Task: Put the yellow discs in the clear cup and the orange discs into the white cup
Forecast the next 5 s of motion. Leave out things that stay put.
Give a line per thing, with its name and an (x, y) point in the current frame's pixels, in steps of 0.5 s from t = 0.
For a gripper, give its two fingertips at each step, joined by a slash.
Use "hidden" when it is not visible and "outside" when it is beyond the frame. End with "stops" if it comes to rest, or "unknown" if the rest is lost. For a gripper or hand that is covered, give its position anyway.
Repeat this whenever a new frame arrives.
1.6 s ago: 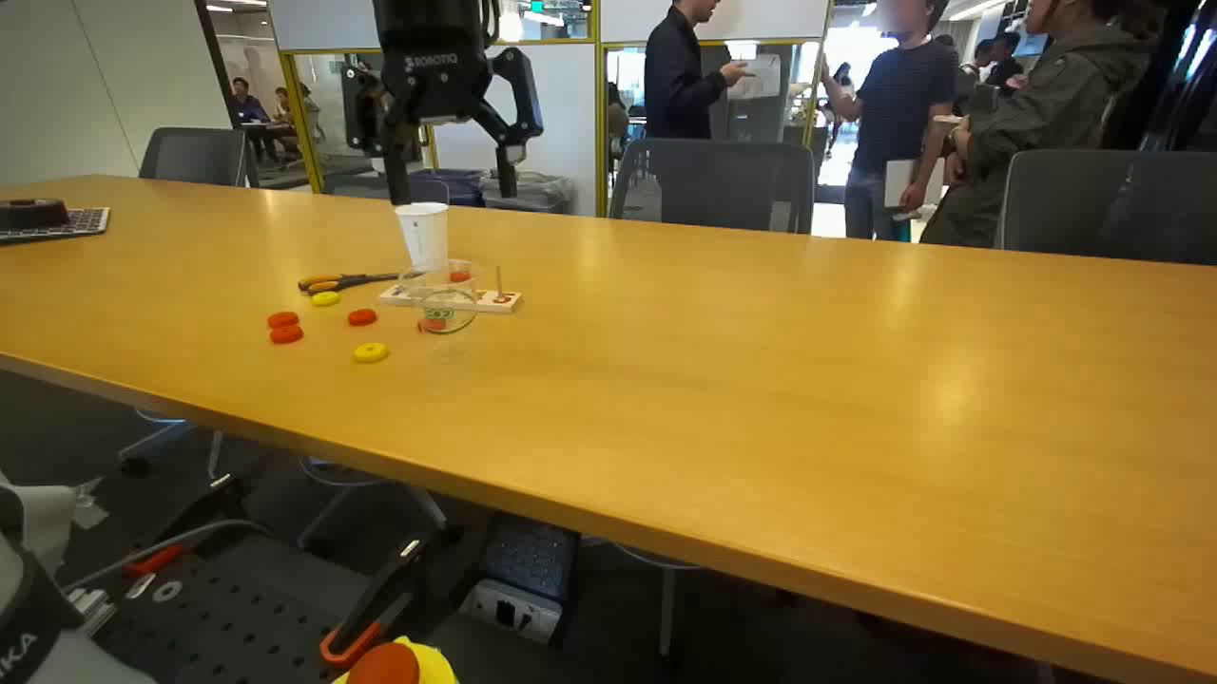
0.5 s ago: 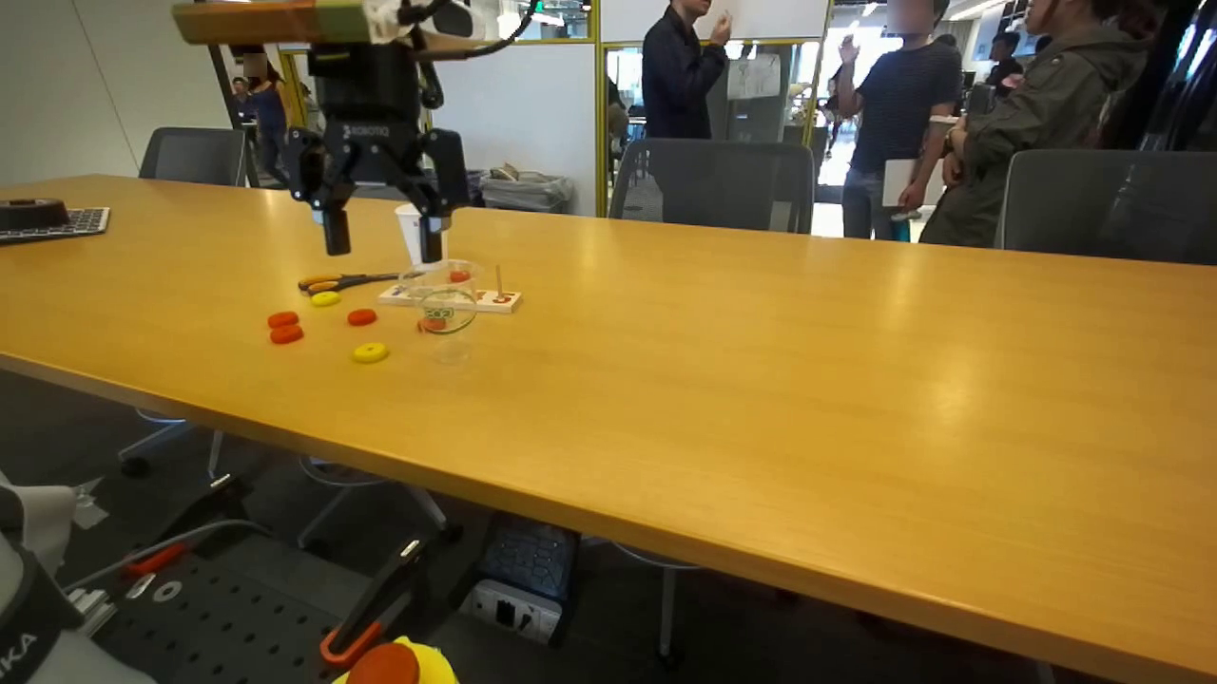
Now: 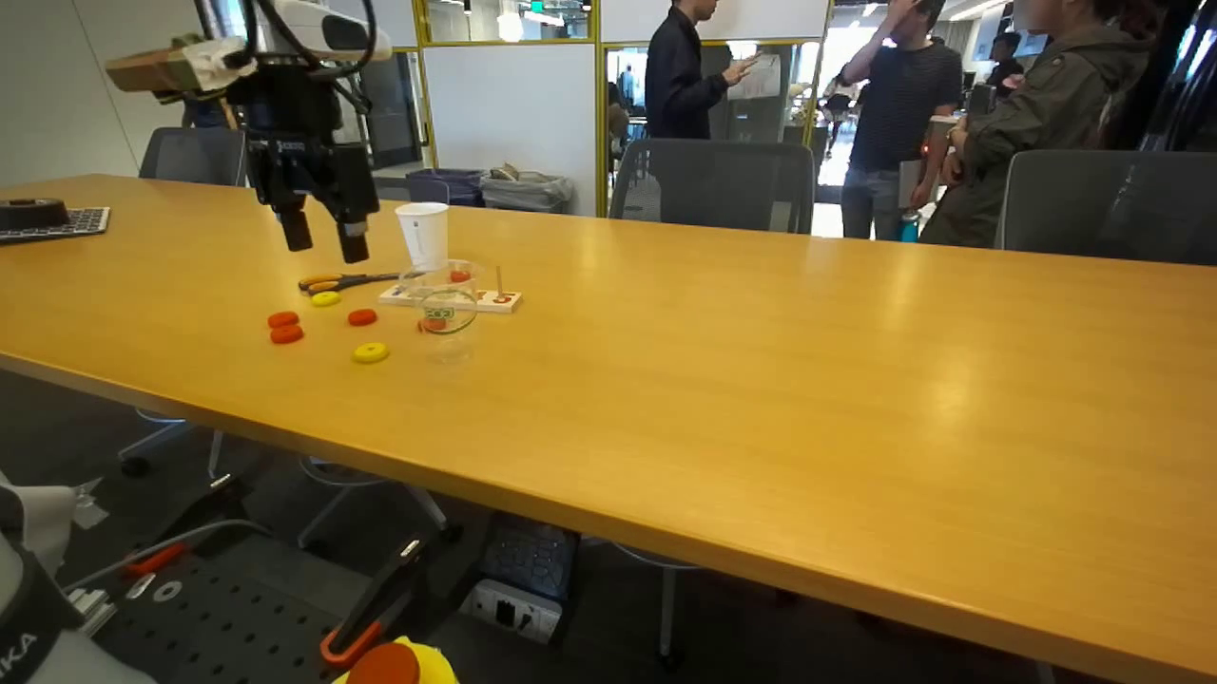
yellow disc: (371, 352) (371, 352) (371, 352) (373, 353) (362, 355) (355, 355) (357, 354) (358, 353) (358, 343) (361, 305) (364, 267)
gripper: (356, 261)/(304, 251) (317, 284)/(302, 268) (314, 335)/(323, 309) (347, 386)/(360, 353) (348, 384)/(359, 349) (342, 375)/(349, 341) (344, 375)/(350, 342) (350, 375)/(355, 342) (362, 369)/(363, 350) (362, 363)/(360, 348) (359, 295)/(353, 283)

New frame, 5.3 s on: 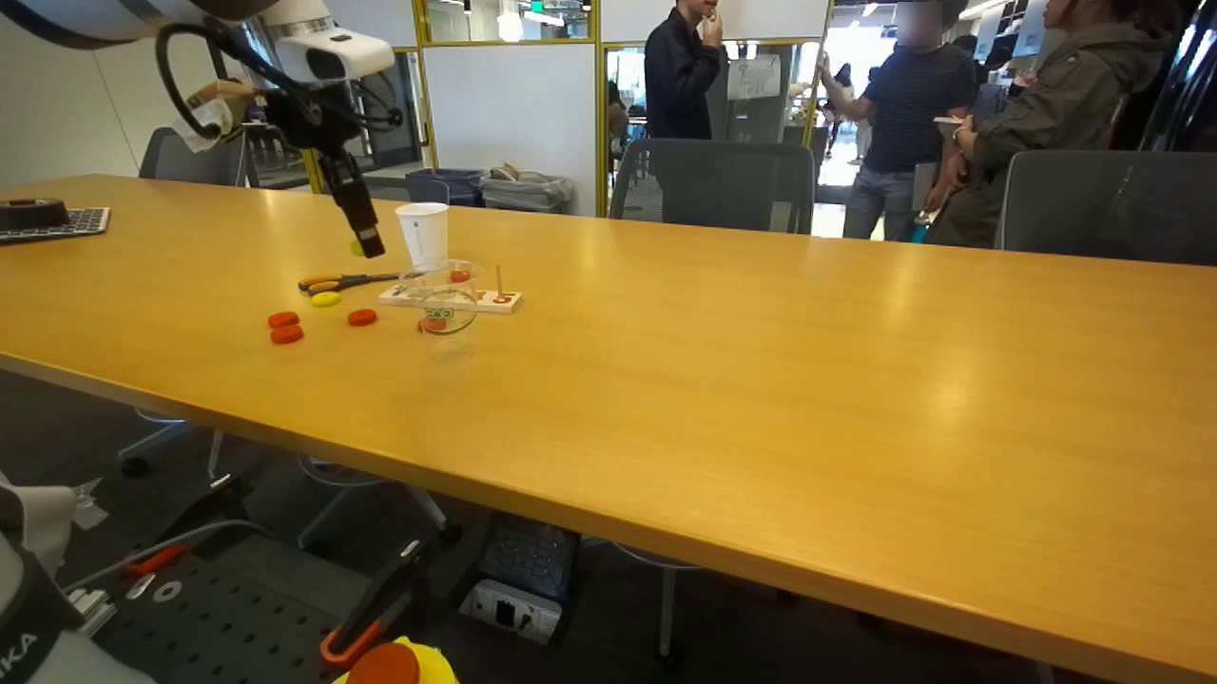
yellow disc: (365, 247) (390, 256) (414, 266) (443, 300) (451, 345) stops
gripper: (375, 256)/(369, 244) (429, 239)/(422, 229) (438, 271)/(431, 261) (445, 273)/(435, 259) (423, 252)/(394, 237) (310, 275)/(261, 265) (250, 326)/(194, 318) (264, 317)/(198, 318) (292, 323)/(227, 323) (314, 331)/(250, 331) (313, 334)/(268, 335)

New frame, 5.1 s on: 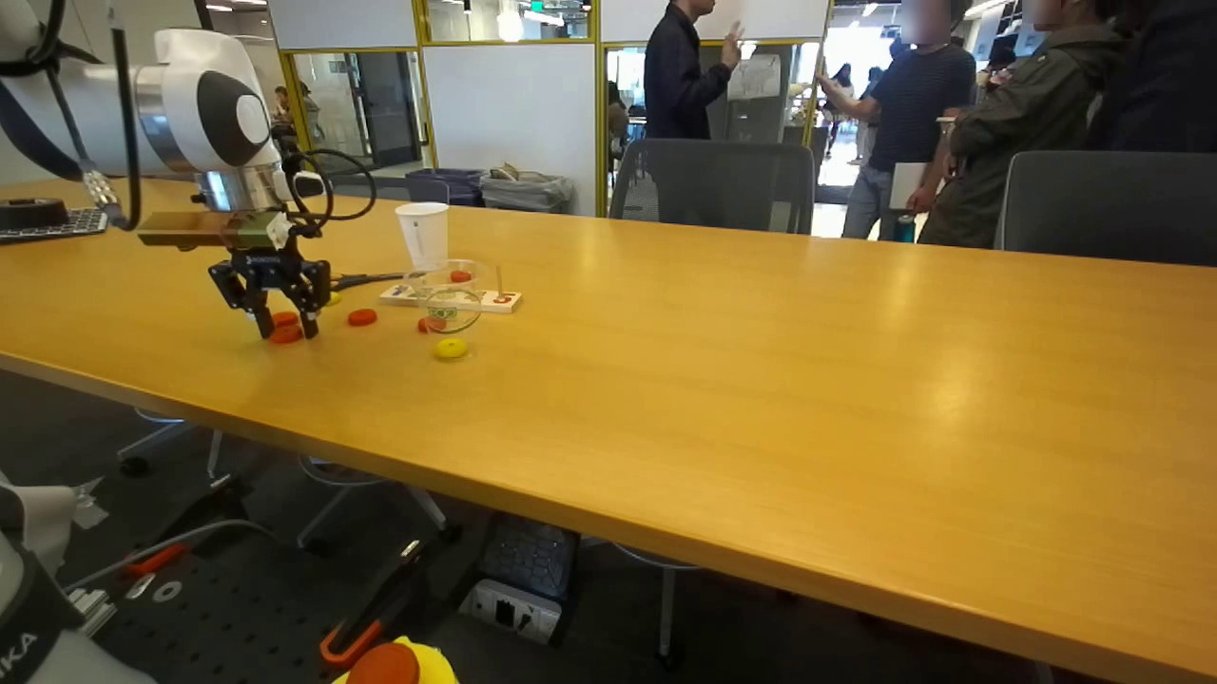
orange disc: (285, 334) (293, 314) (313, 248) (343, 205) (379, 194) hidden hidden hidden hidden hidden hidden
gripper: (312, 334)/(271, 335) (310, 322)/(282, 323) (329, 247)/(303, 249) (360, 195)/(336, 199) (394, 194)/(371, 198) (430, 193)/(409, 199) (452, 198)/(418, 205) (463, 185)/(414, 195) (486, 195)/(435, 205) (494, 228)/(444, 237) (493, 251)/(443, 260)

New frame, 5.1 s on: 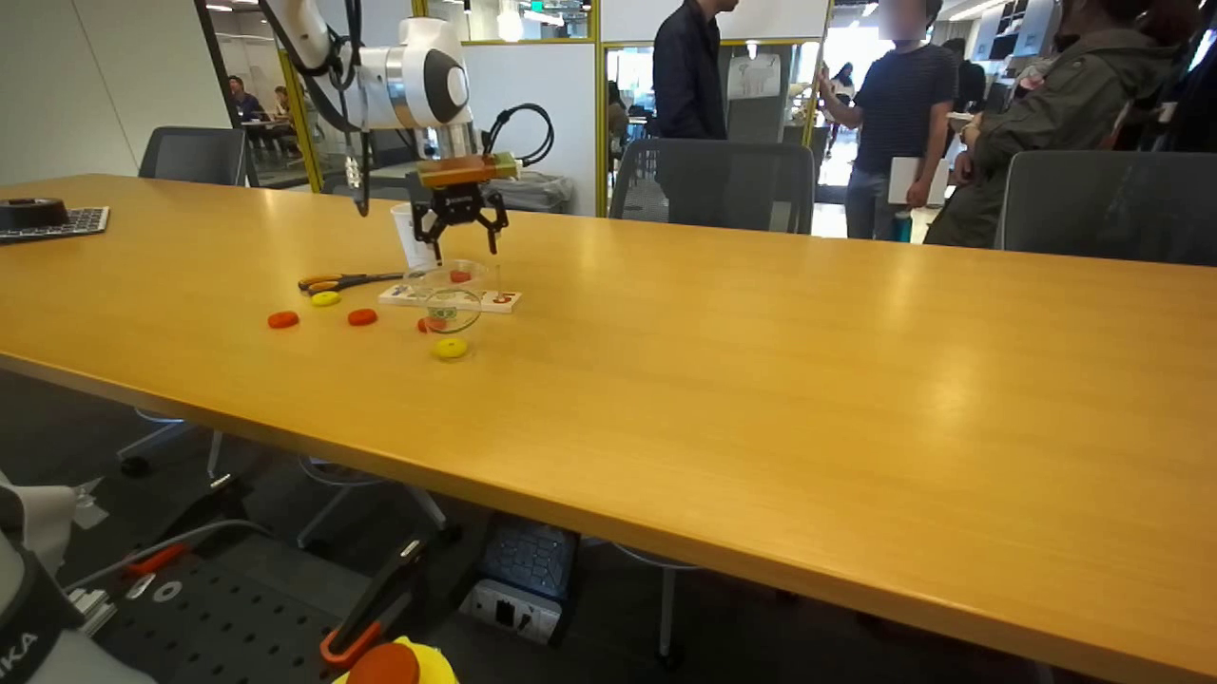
orange disc: (460, 276) (460, 276) (460, 276) (460, 276) (460, 276) (458, 276) (455, 230) (420, 188) (405, 190) hidden hidden
gripper: (492, 253)/(442, 263) (484, 262)/(434, 271) (482, 272)/(433, 281) (483, 273)/(433, 282) (481, 273)/(439, 281) (470, 275)/(448, 279) (471, 238)/(450, 244) (435, 177)/(413, 186) (415, 189)/(392, 195) (422, 204)/(399, 208) (429, 202)/(396, 207)

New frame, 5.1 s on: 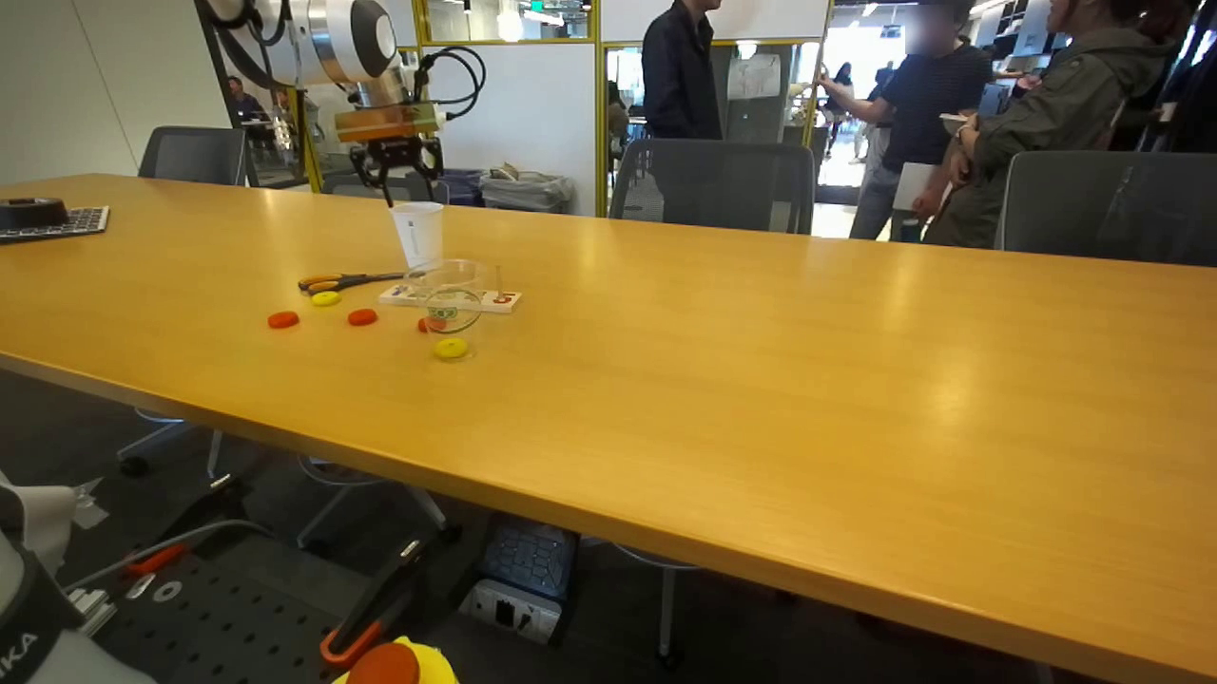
gripper: (431, 200)/(394, 206) (434, 172)/(381, 181) (374, 210)/(312, 217) (331, 259)/(264, 267) (318, 272)/(252, 283) (331, 287)/(268, 301) (352, 283)/(292, 297) (357, 293)/(299, 306) stops

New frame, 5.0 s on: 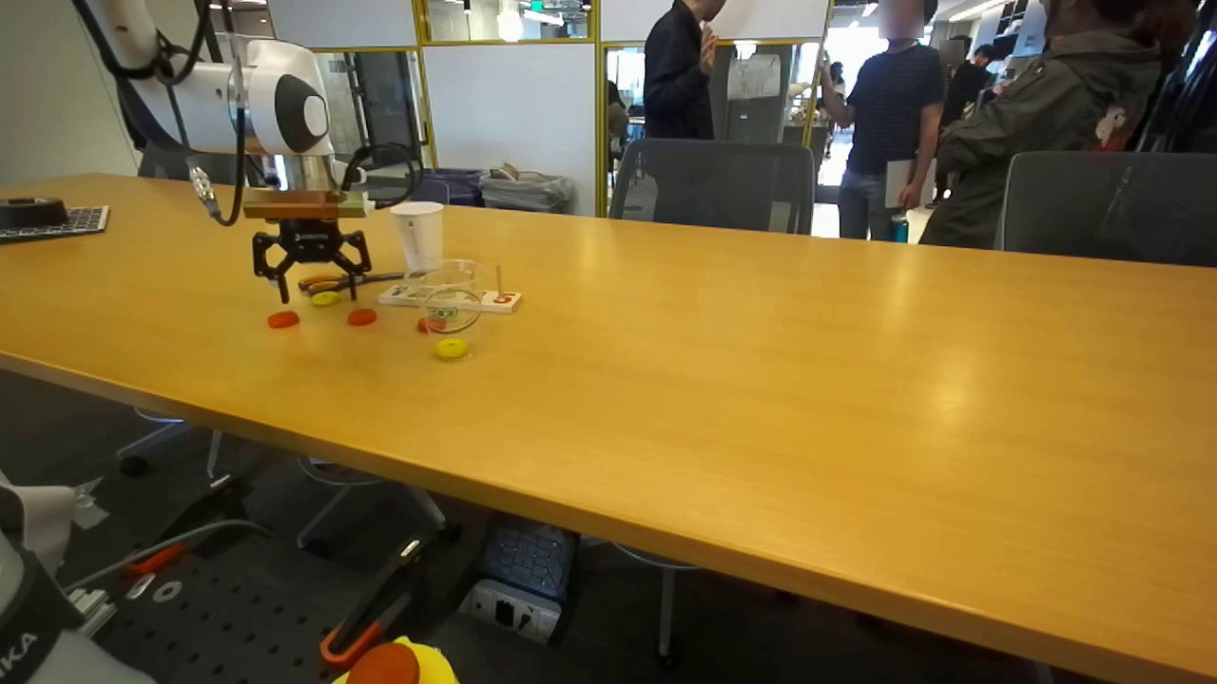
yellow disc: (325, 298) (325, 298) (327, 296) (349, 268) (399, 218) (448, 205) (459, 224) (452, 238) (445, 251) (449, 290) (464, 340)
gripper: (352, 297)/(290, 302) (346, 299)/(300, 303) (340, 297)/(313, 300) (364, 271)/(338, 275) (413, 210)/(386, 216) (476, 197)/(446, 202) (481, 229)/(450, 234) (471, 251)/(438, 254) (462, 258)/(429, 260) (469, 257)/(417, 258) (452, 228)/(377, 235)

